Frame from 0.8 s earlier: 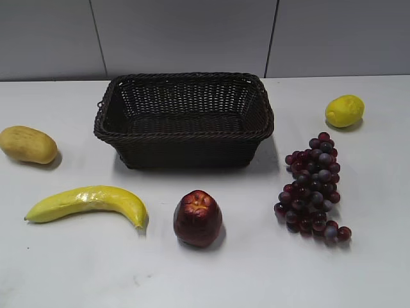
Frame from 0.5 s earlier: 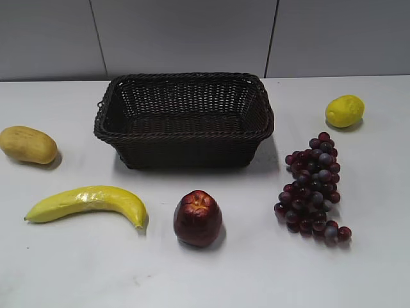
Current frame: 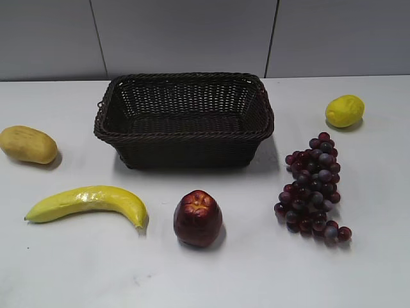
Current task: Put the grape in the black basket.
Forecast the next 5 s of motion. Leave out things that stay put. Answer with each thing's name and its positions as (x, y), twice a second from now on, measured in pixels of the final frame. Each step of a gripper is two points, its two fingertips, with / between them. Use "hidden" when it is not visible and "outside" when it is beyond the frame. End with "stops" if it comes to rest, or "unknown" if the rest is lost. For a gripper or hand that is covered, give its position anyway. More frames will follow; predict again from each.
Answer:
bunch of dark purple grapes: (313, 189) (313, 189) (313, 189) (313, 189) (313, 188) (314, 187) (320, 138) (332, 39) (273, 50) (222, 76) (215, 104)
robot's right gripper: outside outside outside (337, 167)/(379, 171) (299, 174)/(335, 181) (303, 180)/(318, 183) (315, 128)/(331, 132) outside outside (207, 95)/(220, 93) (199, 109)/(225, 101)

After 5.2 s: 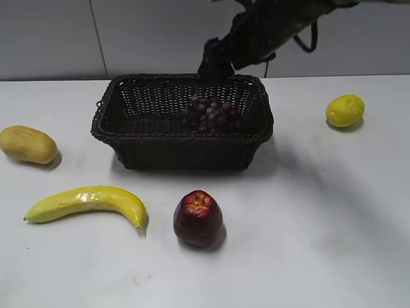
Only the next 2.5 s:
robot's right gripper: (202, 81)/(230, 71) (279, 53)/(317, 40) (365, 147)/(408, 130) outside outside outside

